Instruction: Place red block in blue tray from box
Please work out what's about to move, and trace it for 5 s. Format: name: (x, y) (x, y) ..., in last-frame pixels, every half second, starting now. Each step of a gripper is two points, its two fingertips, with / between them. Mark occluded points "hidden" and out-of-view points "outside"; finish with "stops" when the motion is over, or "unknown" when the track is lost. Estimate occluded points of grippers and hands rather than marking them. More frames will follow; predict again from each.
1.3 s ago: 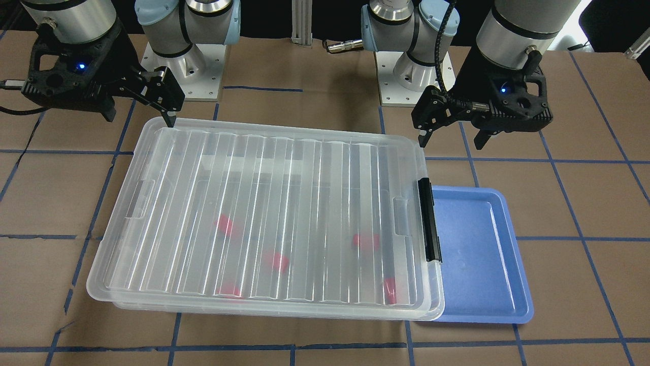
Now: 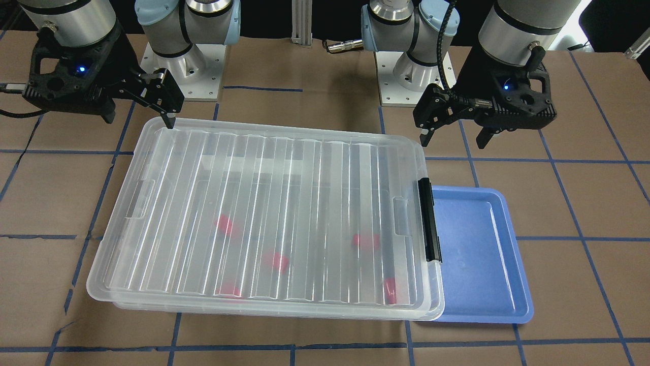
clear plastic box lid: (271, 213) (271, 213) (271, 213) (271, 213) (271, 213) (267, 213) (254, 213) (240, 212) (229, 211) (219, 211) (209, 210)
robot's left gripper: (476, 145)/(425, 143) (476, 144)/(425, 142) (477, 144)/(426, 142) (476, 144)/(425, 142) (476, 144)/(425, 142) (476, 143)/(425, 141) (477, 143)/(425, 141) (477, 146)/(425, 142) (472, 156)/(421, 140) (463, 165)/(419, 137) (458, 173)/(427, 134)
robot's right gripper: (170, 127)/(115, 122) (159, 147)/(106, 143) (132, 171)/(82, 167) (135, 182)/(88, 178) (136, 183)/(91, 179) (133, 182)/(88, 177) (116, 183)/(70, 180) (101, 182)/(55, 179) (93, 183)/(45, 181) (86, 184)/(36, 182) (76, 182)/(27, 181)

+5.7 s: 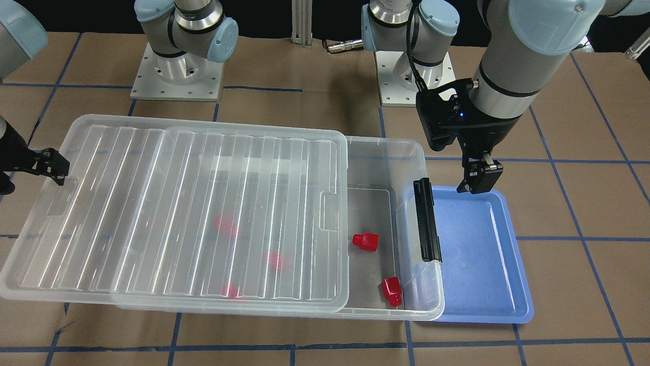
clear plastic box lid: (194, 209) (184, 209) (174, 208) (166, 207) stops
red block: (366, 242) (366, 242) (366, 242) (366, 242) (366, 242) (366, 242) (366, 241) (367, 240) (394, 220) (422, 199) (437, 212)
robot's left gripper: (461, 188)/(444, 146) (432, 205)/(420, 162) (399, 218)/(393, 176) (380, 243)/(377, 203) (374, 250)/(372, 213) (370, 257)/(370, 223) (369, 256)/(369, 234) (370, 249)/(370, 236) (379, 225)/(378, 210) (422, 207)/(418, 191) (484, 216)/(479, 200)
robot's right gripper: (60, 181)/(9, 182) (49, 180)/outside (37, 177)/outside (28, 175)/outside (15, 174)/outside (26, 171)/outside (95, 156)/(37, 147) (158, 143)/(102, 137) (161, 142)/(105, 136) (161, 142)/(106, 136) (147, 149)/(92, 142)

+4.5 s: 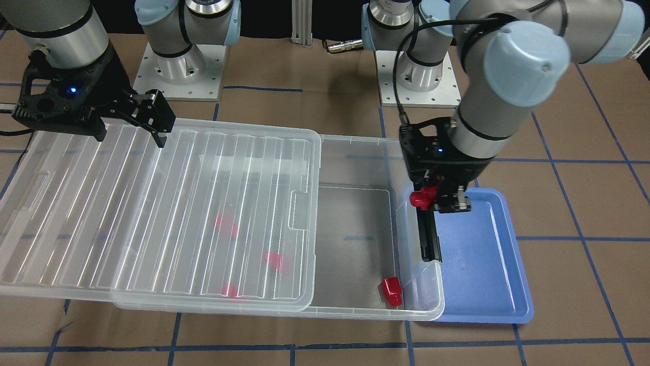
clear plastic box lid: (165, 207) (165, 207) (165, 207) (165, 207) (165, 207) (165, 207) (165, 207) (169, 207) (179, 208) (194, 209) (210, 210)
red block: (425, 197) (438, 214) (452, 230) (466, 247) stops
robot's left gripper: (429, 207)/(425, 192) (485, 218)/(480, 202) (478, 239)/(475, 225) (470, 253)/(467, 240) (468, 261)/(463, 239) (481, 250)/(470, 213) (495, 205)/(484, 162) (506, 181)/(484, 138) (478, 176)/(443, 140) (455, 157)/(407, 141) (461, 144)/(410, 140)
robot's right gripper: (161, 143)/(106, 137) (144, 149)/(89, 142) (95, 157)/(39, 151) (27, 165)/outside outside outside (0, 181)/outside (13, 178)/outside (30, 173)/outside (48, 176)/(5, 172) (64, 179)/(22, 176)

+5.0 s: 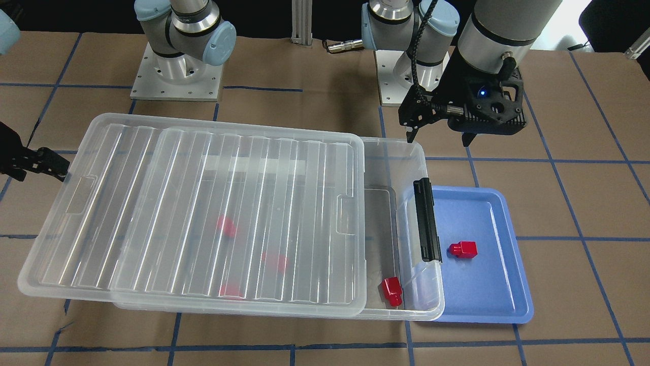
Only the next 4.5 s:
clear plastic box lid: (211, 210) (226, 211) (241, 212) (252, 213) (260, 213) (269, 213) stops
robot's right gripper: (66, 179)/(24, 176) (81, 179)/(38, 177) (93, 179)/(52, 178) (107, 180)/(65, 180) (115, 180)/(74, 181) (123, 180)/(82, 182) (114, 179)/(72, 181) (109, 171)/(61, 172) (167, 152)/(116, 149) (177, 141)/(124, 136)

